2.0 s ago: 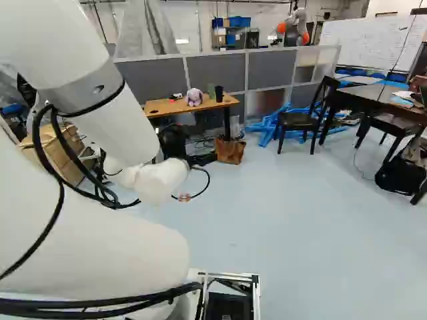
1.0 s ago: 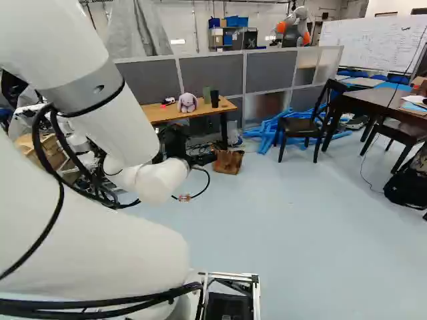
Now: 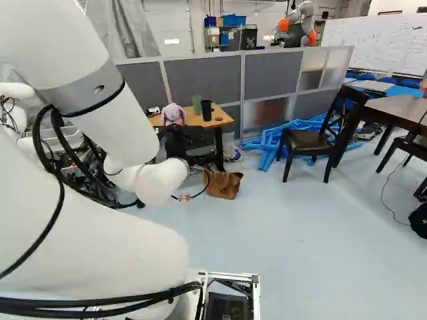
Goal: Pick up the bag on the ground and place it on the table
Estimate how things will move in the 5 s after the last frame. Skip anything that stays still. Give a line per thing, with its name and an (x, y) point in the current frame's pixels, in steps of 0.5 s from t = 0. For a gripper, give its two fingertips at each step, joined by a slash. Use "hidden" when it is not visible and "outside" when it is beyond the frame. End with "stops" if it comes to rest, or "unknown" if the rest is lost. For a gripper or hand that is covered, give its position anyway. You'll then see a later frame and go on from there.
brown paper bag: (222, 184) (219, 196) (215, 204) (212, 212) stops
black two-finger gripper: (175, 135)/(175, 125) (175, 135)/(175, 125) (175, 135)/(176, 125) (175, 135)/(176, 125) (179, 133)/(179, 122) (185, 131)/(184, 117) (190, 131)/(189, 116) (193, 135)/(193, 120) (195, 140)/(196, 126) (197, 146)/(197, 133) (197, 153)/(198, 140)

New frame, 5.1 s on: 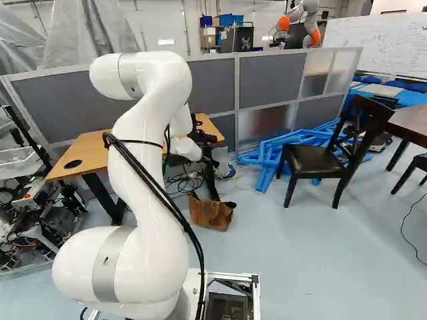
black two-finger gripper: (197, 154)/(198, 141) (198, 163)/(199, 151) (199, 171)/(199, 159) (200, 180)/(201, 169) (201, 187)/(202, 176) (202, 194)/(203, 183) (204, 200)/(204, 189) (205, 205)/(205, 195) (206, 210)/(207, 200) (207, 214)/(208, 205) (208, 215)/(208, 209)

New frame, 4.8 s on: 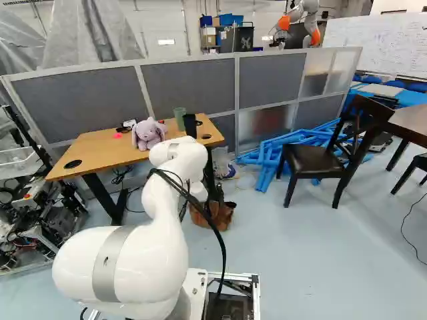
brown paper bag: (211, 213) (211, 214) (211, 213) (210, 210) (210, 207) (210, 203) (209, 200) (209, 196) (209, 192) (208, 189) (204, 191)
black two-finger gripper: (208, 215)/(208, 207) (209, 214)/(209, 212) (208, 212)/(208, 210) (207, 207)/(207, 205) (207, 204)/(207, 202) (207, 200)/(207, 198) (206, 196)/(206, 194) (206, 192)/(206, 190) (205, 188)/(205, 186) (204, 185)/(204, 183) (202, 186)/(202, 184)

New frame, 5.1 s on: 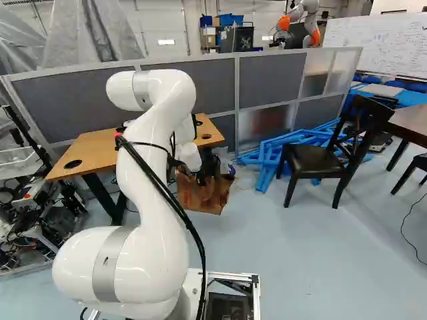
brown paper bag: (204, 191) (200, 191) (200, 186) (199, 183) (199, 181) (198, 178) (198, 173) (199, 168) (199, 161) (201, 153) (197, 147)
black two-finger gripper: (202, 187)/(202, 185) (199, 187)/(199, 185) (199, 181)/(199, 179) (199, 178)/(199, 176) (199, 176)/(199, 174) (198, 173)/(198, 171) (198, 167)/(198, 165) (198, 162)/(198, 160) (199, 156)/(199, 154) (200, 148)/(200, 146) (197, 144)/(197, 142)

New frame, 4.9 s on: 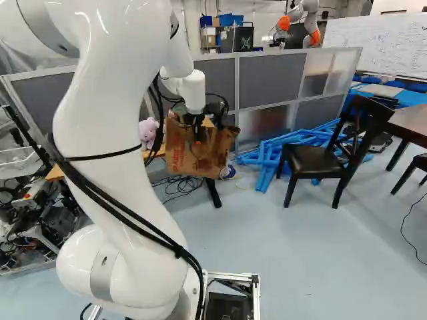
brown paper bag: (199, 147) (193, 144) (188, 140) (186, 135) (186, 131) stops
black two-finger gripper: (198, 144)/(198, 142) (191, 142)/(192, 140) (188, 138)/(188, 136) (185, 132)/(186, 130) (184, 128)/(185, 126) stops

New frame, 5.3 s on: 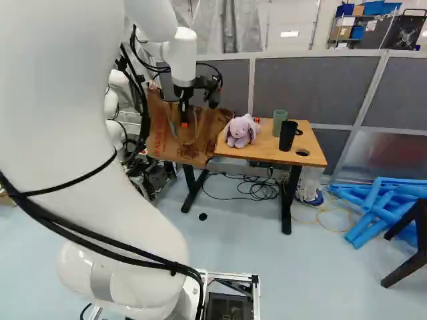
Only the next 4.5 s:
black two-finger gripper: (184, 127)/(185, 125) (184, 127)/(185, 125) (184, 127)/(185, 125) (184, 127)/(185, 125) (185, 127)/(185, 125) (186, 128)/(187, 126) (189, 130)/(190, 128) (192, 131)/(192, 129) (193, 135)/(194, 126) (192, 134)/(194, 121)

